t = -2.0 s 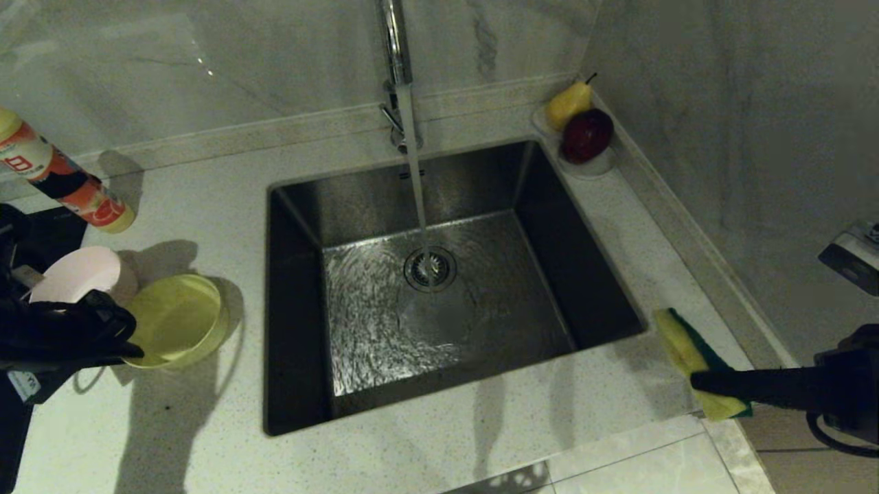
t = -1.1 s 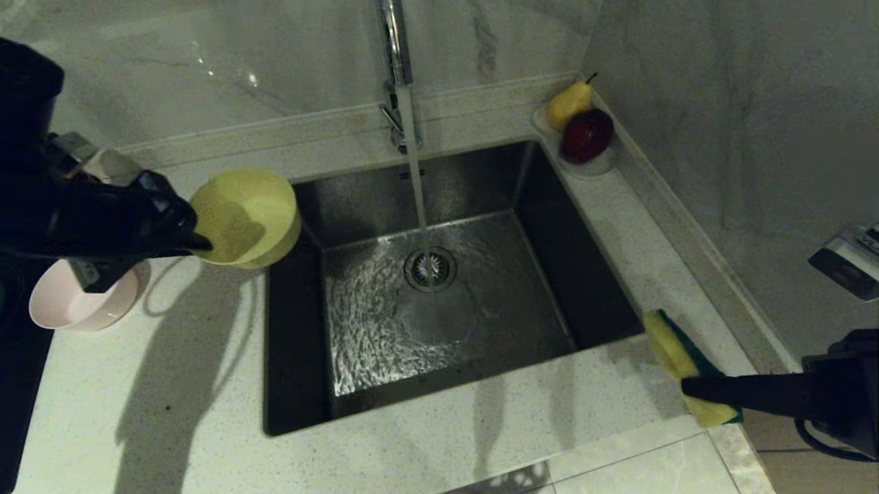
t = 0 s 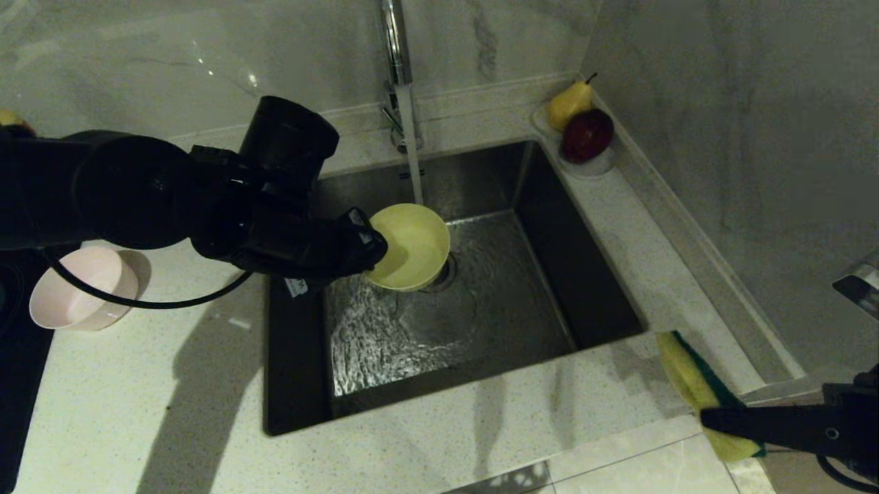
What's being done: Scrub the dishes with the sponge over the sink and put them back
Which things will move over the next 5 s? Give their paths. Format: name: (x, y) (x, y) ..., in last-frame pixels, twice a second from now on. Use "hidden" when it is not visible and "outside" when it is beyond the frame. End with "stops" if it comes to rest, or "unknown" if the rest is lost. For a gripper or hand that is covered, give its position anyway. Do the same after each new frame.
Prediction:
yellow bowl: (405, 247) (418, 235) (420, 235) (393, 225) (362, 212) (328, 182) (309, 135) (300, 143) (315, 203) (328, 275) (331, 330)
yellow and green sponge: (711, 398) (709, 401) (710, 403) (716, 402) (721, 401) (720, 401) (709, 400) (703, 391) (690, 361) (646, 330) (585, 318)
robot's left gripper: (349, 250) (363, 238) (366, 237) (360, 237) (300, 208) (262, 174) (232, 124) (196, 106) (239, 173) (255, 251) (258, 304)
robot's right gripper: (744, 385) (740, 387) (742, 391) (746, 391) (757, 386) (756, 387) (741, 388) (731, 386) (743, 336) (697, 302) (635, 301)

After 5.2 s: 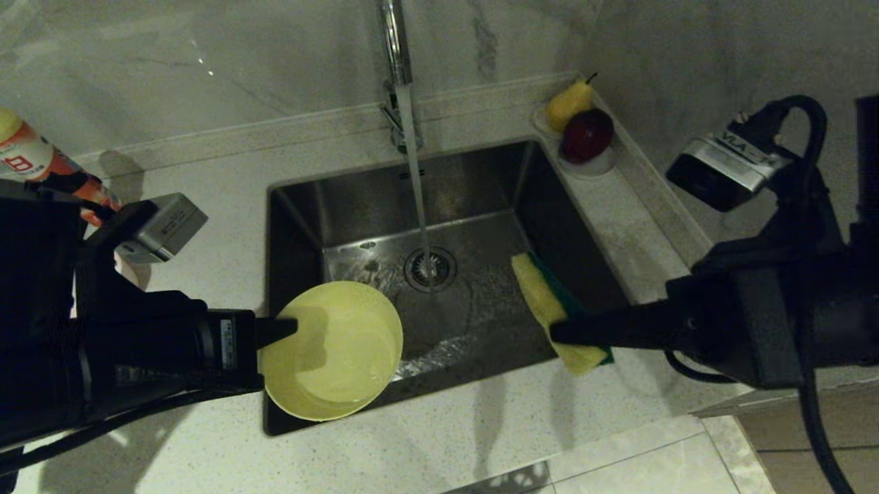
yellow bowl: (331, 350) (349, 309) (368, 298) (374, 304) (373, 305) (369, 302) (366, 299) (365, 302) (364, 305) (371, 301) (376, 285)
yellow and green sponge: (560, 316) (459, 298) (405, 308) (387, 307) (381, 311) (381, 304) (388, 296) (392, 303) (396, 310) (374, 313) (361, 340)
robot's left gripper: (263, 311) (274, 264) (292, 256) (300, 267) (297, 266) (293, 263) (289, 266) (283, 270) (283, 267) (293, 262) (297, 252)
robot's right gripper: (596, 285) (476, 276) (409, 269) (393, 270) (384, 281) (382, 282) (392, 243) (399, 243) (408, 283) (379, 277) (367, 307)

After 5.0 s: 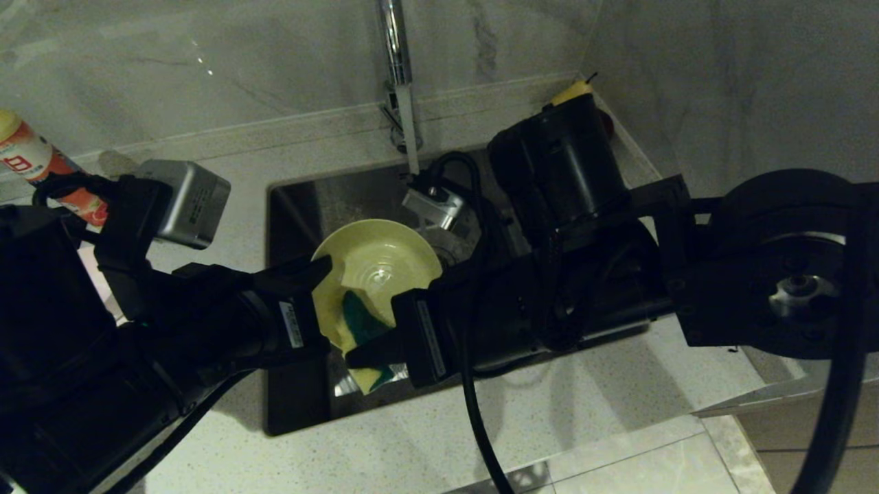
yellow bowl: (376, 285) (378, 292) (376, 297) (371, 298) (370, 291) (372, 286) (387, 273) (405, 248) (416, 236) (414, 237) (402, 228)
yellow and green sponge: (361, 340) (390, 327) (402, 300) (380, 282) (374, 290) (458, 242) (576, 176) (655, 185) (665, 209) (678, 221) (687, 239)
robot's left gripper: (297, 252) (300, 256) (297, 258) (292, 263) (292, 255) (297, 267) (320, 261) (342, 234) (358, 228) (357, 227) (340, 217)
robot's right gripper: (367, 307) (392, 306) (415, 265) (390, 235) (372, 255) (456, 219) (677, 77) (735, 125) (723, 166) (738, 180) (752, 192)

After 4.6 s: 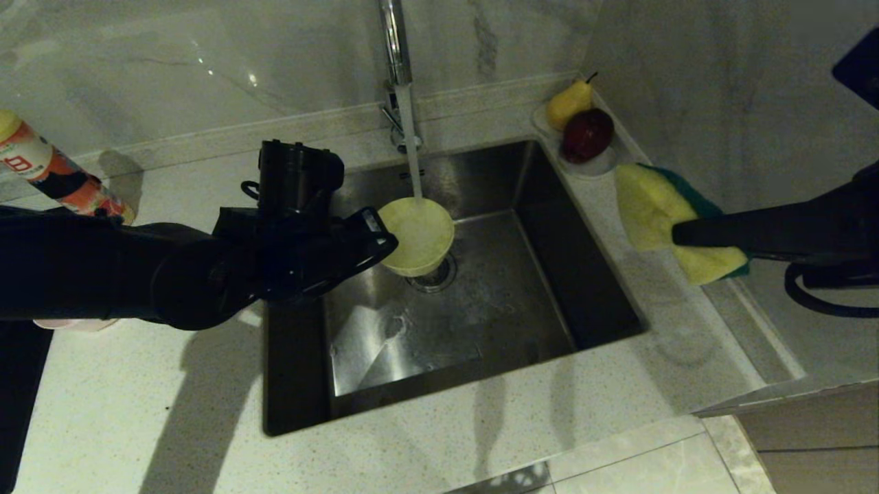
yellow bowl: (413, 237) (397, 225) (352, 204) (318, 167) (304, 143) (290, 119) (276, 99) (270, 109) (262, 128) (234, 204) (153, 285)
yellow and green sponge: (681, 224) (687, 246) (667, 300) (671, 314) (667, 314) (663, 314) (659, 315) (656, 318) (655, 321) (665, 319) (668, 315)
robot's left gripper: (354, 227) (334, 218) (283, 189) (241, 157) (207, 111) (194, 85) (171, 73) (140, 55) (169, 104) (154, 168) (51, 269)
robot's right gripper: (741, 182) (746, 207) (713, 268) (717, 288) (703, 292) (700, 295) (700, 288) (690, 294) (696, 295) (714, 292) (705, 291)

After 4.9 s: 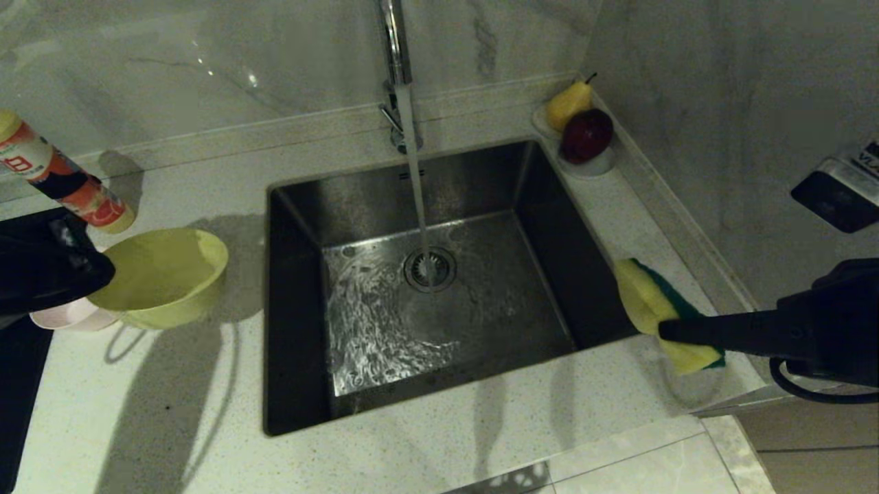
yellow bowl: (158, 279) (118, 325) (104, 351) (108, 355) stops
yellow and green sponge: (669, 316) (661, 315) (656, 315) (655, 319) (659, 321) (663, 322) (665, 326) (667, 332) (666, 342) (661, 345) (656, 339)
robot's left gripper: (65, 262) (6, 327) (6, 358) (6, 362) (0, 325) outside (58, 138) outside outside outside outside
robot's right gripper: (708, 291) (692, 292) (688, 290) (685, 296) (690, 298) (692, 300) (697, 303) (699, 310) (701, 320) (688, 324) (679, 318)

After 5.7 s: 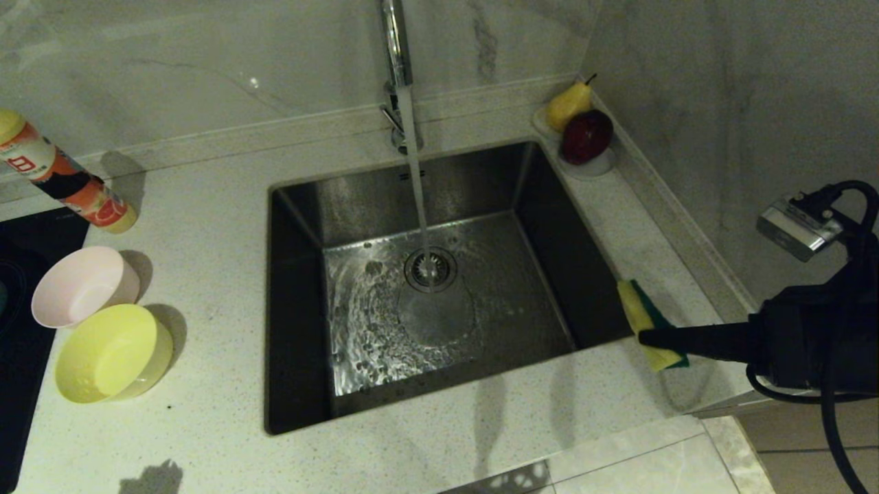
yellow and green sponge: (651, 327) (664, 342) (686, 357) (709, 379) (716, 410) (703, 405) (696, 387) (689, 368) (677, 352) (671, 331) (672, 322)
robot's right gripper: (672, 307) (683, 327) (688, 348) (720, 375) (733, 411) (703, 401) (698, 372) (695, 367) (686, 350) (675, 328) (676, 317)

